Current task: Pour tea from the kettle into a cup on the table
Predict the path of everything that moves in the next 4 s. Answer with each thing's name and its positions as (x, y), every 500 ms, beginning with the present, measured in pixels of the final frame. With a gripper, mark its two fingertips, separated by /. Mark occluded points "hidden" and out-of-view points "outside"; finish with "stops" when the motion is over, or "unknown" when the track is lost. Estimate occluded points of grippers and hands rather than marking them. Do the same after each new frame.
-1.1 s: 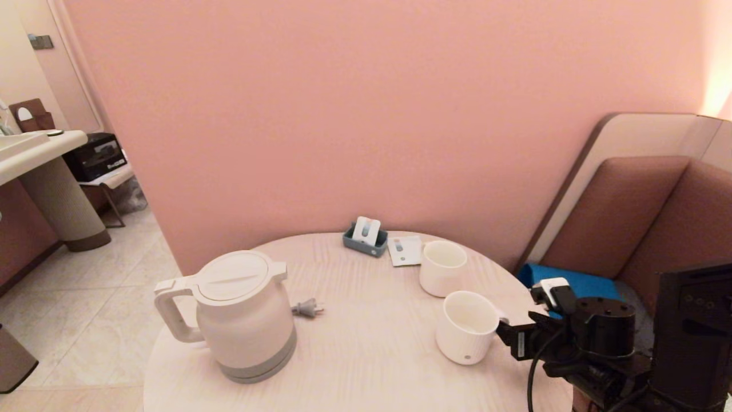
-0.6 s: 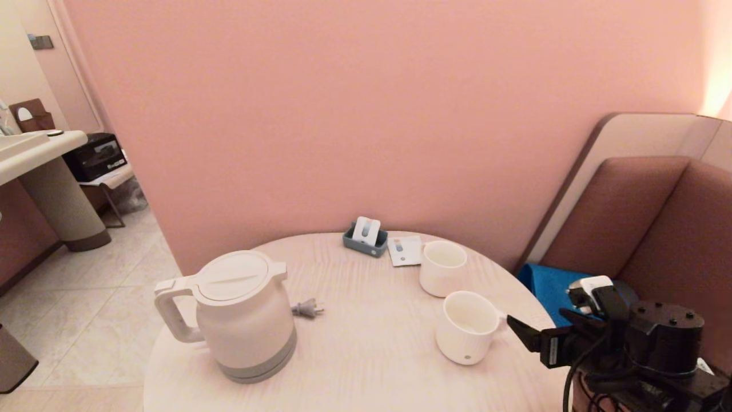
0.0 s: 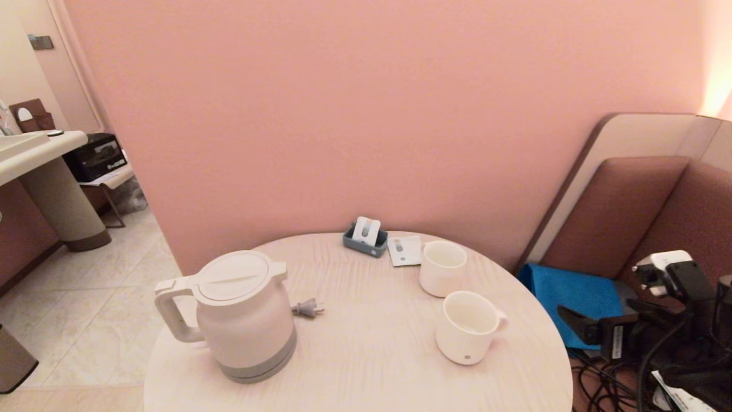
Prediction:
robot's right gripper: (565, 301)/(630, 295) outside outside outside outside outside outside outside outside

